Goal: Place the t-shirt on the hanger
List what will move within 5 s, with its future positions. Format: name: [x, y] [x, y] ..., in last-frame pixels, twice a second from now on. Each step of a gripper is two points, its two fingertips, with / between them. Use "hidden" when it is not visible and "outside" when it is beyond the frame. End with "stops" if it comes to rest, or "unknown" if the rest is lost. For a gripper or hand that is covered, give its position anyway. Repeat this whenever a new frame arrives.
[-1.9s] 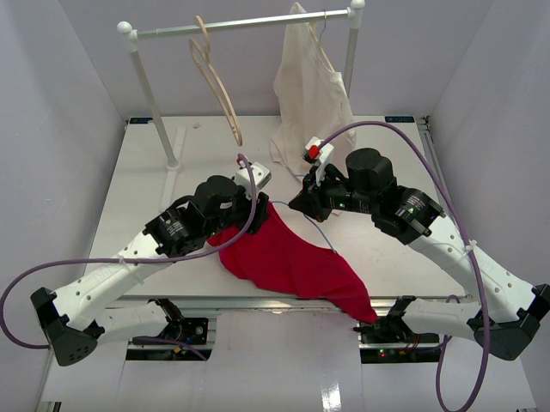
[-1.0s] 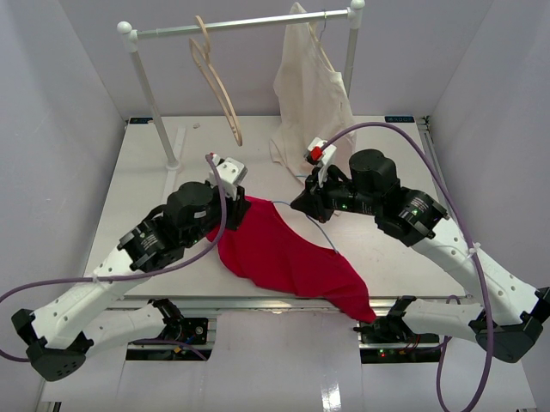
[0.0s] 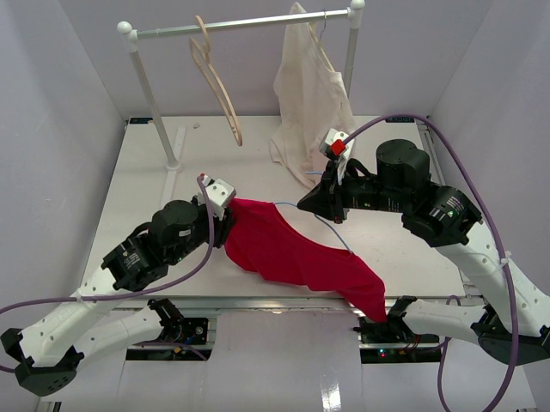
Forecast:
red t-shirt: [297, 256] [298, 253] [296, 255] [299, 246] [289, 246] [300, 254] [280, 233] [256, 182] [242, 192] [245, 230] [251, 257]
blue wire hanger: [306, 223] [309, 221] [308, 226] [301, 210] [291, 209] [295, 216] [279, 193] [238, 139] [218, 136] [247, 177] [265, 220]
robot's left gripper: [225, 212]/[236, 219] [233, 207]/[233, 207] [227, 203]/[227, 203] [208, 182]/[225, 189] [226, 173]/[243, 190] [273, 202]/[277, 210] [262, 195]/[262, 195] [214, 145]/[214, 145] [203, 144]/[203, 144] [233, 197]/[233, 197] [249, 228]/[249, 228]
robot's right gripper: [298, 204]/[298, 204] [302, 203]/[302, 203] [301, 211]/[301, 211] [291, 196]/[291, 196] [276, 191]/[276, 191] [278, 202]/[278, 202] [279, 204]/[291, 177] [316, 194]/[337, 174] [302, 211]/[322, 192] [333, 206]/[351, 175] [303, 214]/[310, 189]

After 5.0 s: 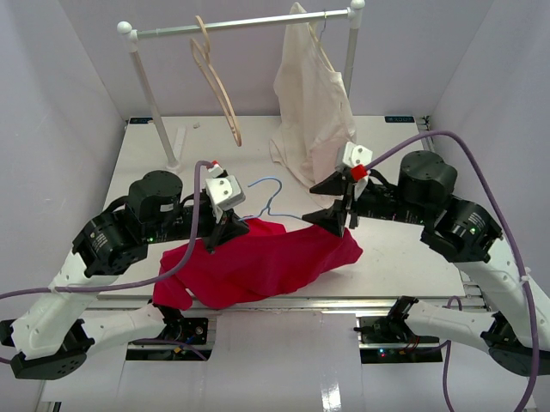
red t-shirt: [251, 259] [260, 262] [263, 257] [285, 243] [290, 239] [294, 237] [298, 232] [299, 214] [284, 191] [297, 205] [288, 187]
blue wire hanger: [266, 223] [268, 227] [269, 218] [278, 201] [290, 193] [298, 187] [296, 173] [284, 138] [279, 108] [293, 130] [287, 105]
beige hanger: [216, 86] [216, 86] [216, 86] [216, 86] [216, 86] [216, 86] [216, 85] [209, 79] [173, 77] [178, 86] [173, 88]
robot's left gripper: [249, 228]/[249, 228] [251, 233]/[251, 233] [234, 212]/[240, 224] [188, 189]/[206, 203] [195, 206]/[197, 207] [193, 204]/[196, 205] [189, 197]/[219, 214] [222, 216]/[249, 227] [215, 214]/[240, 223] [202, 213]/[229, 223] [201, 213]/[227, 224]
robot's right gripper: [302, 216]/[309, 191] [288, 231]/[288, 216] [282, 216]/[282, 216] [290, 201]/[290, 201] [310, 198]/[310, 198] [316, 193]/[316, 193] [312, 175]/[312, 175] [300, 149]/[300, 149] [293, 110]/[293, 110] [310, 149]/[310, 149] [295, 109]/[295, 109]

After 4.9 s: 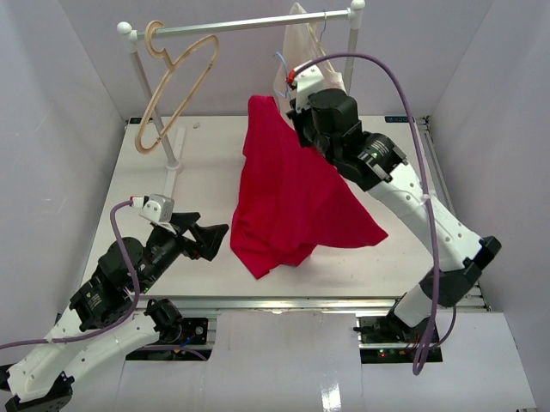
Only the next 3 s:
red t-shirt: [290, 193] [278, 164] [269, 144] stops
blue wire hanger: [288, 110] [281, 84] [276, 67] stops
robot's left gripper: [200, 213]/[227, 224] [203, 215]/[229, 228] [202, 219]/[227, 233] [207, 221]/[232, 236] [231, 212]/[254, 226] [251, 214]/[275, 225] [249, 226]/[270, 242]
robot's right gripper: [299, 119]/[299, 119] [290, 86]/[290, 86] [283, 74]/[283, 74] [279, 83]/[291, 79] [291, 80]/[325, 70] [325, 192]/[353, 183] [338, 218]/[364, 210]

